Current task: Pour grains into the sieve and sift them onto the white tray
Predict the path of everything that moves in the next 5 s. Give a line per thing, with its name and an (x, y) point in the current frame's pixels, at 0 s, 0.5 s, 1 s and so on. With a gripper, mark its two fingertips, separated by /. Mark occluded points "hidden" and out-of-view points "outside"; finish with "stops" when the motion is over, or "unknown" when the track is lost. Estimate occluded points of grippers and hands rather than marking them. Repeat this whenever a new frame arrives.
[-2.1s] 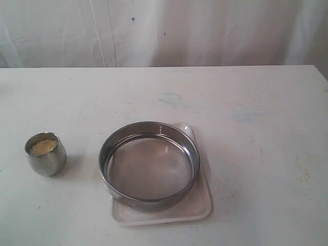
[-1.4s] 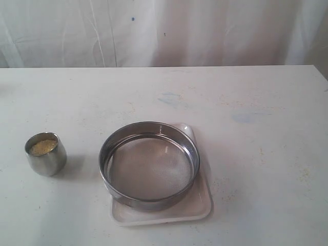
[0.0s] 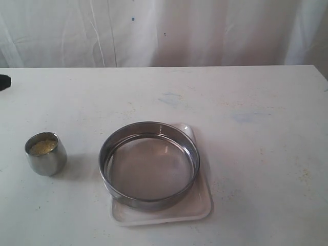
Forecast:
small steel cup: (46, 154) (46, 154) (46, 154) (46, 154) (46, 154) (46, 154) (45, 152) (45, 150) (45, 148) (45, 144) (46, 141)
yellow and white grains: (44, 148) (44, 148) (44, 148) (44, 148) (44, 148) (44, 148) (43, 147) (43, 145) (43, 144) (43, 140) (43, 137)
robot's left gripper: outside outside/(4, 124) outside/(10, 102) outside/(18, 121) (3, 116)/(25, 135) (22, 126)/(41, 153) (18, 121)/(39, 149) (22, 133)/(43, 158) (26, 140)/(48, 159) (22, 136)/(47, 152) (24, 137)/(45, 151)

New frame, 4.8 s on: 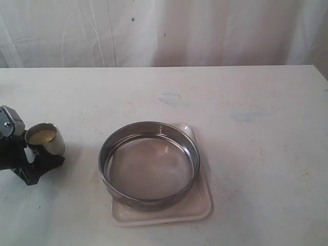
small steel cup: (45, 142) (47, 140) (50, 140) (54, 137) (60, 121) (66, 104) (86, 102) (115, 108) (132, 112) (134, 120) (135, 125)
yellow and white grains: (43, 137) (44, 136) (47, 136) (51, 133) (57, 117) (63, 101) (84, 99) (116, 107) (135, 113) (142, 144) (147, 165)
robot's left gripper: (24, 137)/(45, 151) (28, 135)/(48, 148) (30, 136)/(50, 148) (36, 134)/(56, 147) (38, 131)/(59, 144) (31, 99)/(54, 113) (76, 86)/(95, 108) (100, 82)/(118, 113) (106, 78)/(112, 115) (122, 86)/(114, 121) (124, 89)/(110, 121)

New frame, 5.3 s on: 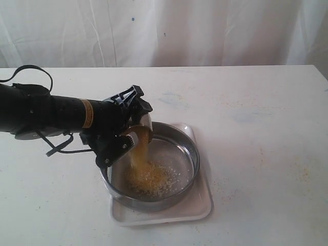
small steel cup: (135, 126) (142, 116) (149, 120) (155, 88) (133, 62) (60, 80) (71, 108) (72, 119) (71, 124) stops
yellow and white grains: (147, 167) (148, 170) (147, 173) stops
robot's left gripper: (127, 89)/(110, 118) (137, 80)/(115, 100) (148, 88)/(123, 99) (152, 62)/(126, 75) outside/(98, 29) (25, 75)/(56, 93) (41, 112)/(69, 120) (39, 116)/(68, 124) (24, 89)/(63, 97) outside outside

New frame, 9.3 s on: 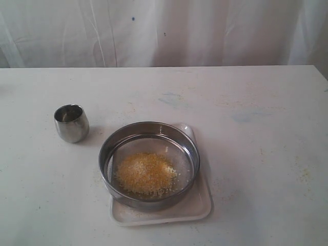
round steel sieve: (149, 166) (149, 166) (149, 166) (149, 166) (149, 166) (149, 166) (148, 166) (154, 160) (164, 148) (167, 137) (163, 144)
white rectangular tray: (159, 175) (159, 175) (159, 175) (159, 175) (159, 175) (159, 175) (159, 176) (163, 175) (168, 173) stops
yellow and white grains: (147, 174) (147, 174) (147, 174) (147, 174) (147, 174) (147, 174) (146, 174) (151, 170) (159, 162) (162, 156) (160, 160)
robot's right gripper: outside outside outside (308, 175)/(308, 175) (205, 117)/(205, 117) (183, 132)/(201, 129) (180, 155)/(193, 153) (186, 158)/(188, 158) (197, 137)/(199, 137) (205, 127)/(207, 127) (198, 129)/(199, 128)

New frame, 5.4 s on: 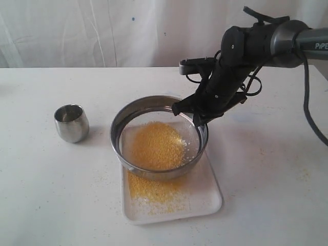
round steel sieve: (159, 137) (161, 144) (163, 146) (162, 138) (166, 153) (163, 155) (161, 158) (165, 165) (163, 156) (165, 160) (164, 154)
yellow and white grains: (157, 158) (159, 161) (161, 163) (160, 161) (162, 169) (161, 169) (160, 171) (163, 175) (162, 170) (162, 171) (162, 168)
robot's right gripper: (196, 126)/(198, 126) (199, 136)/(200, 136) (198, 130)/(199, 130) (197, 123)/(199, 122) (204, 143)/(206, 143) (199, 139)/(201, 138) (197, 142)/(199, 142) (199, 143)/(200, 143) (203, 149)/(204, 148) (205, 148)/(207, 148) (200, 135)/(201, 135)

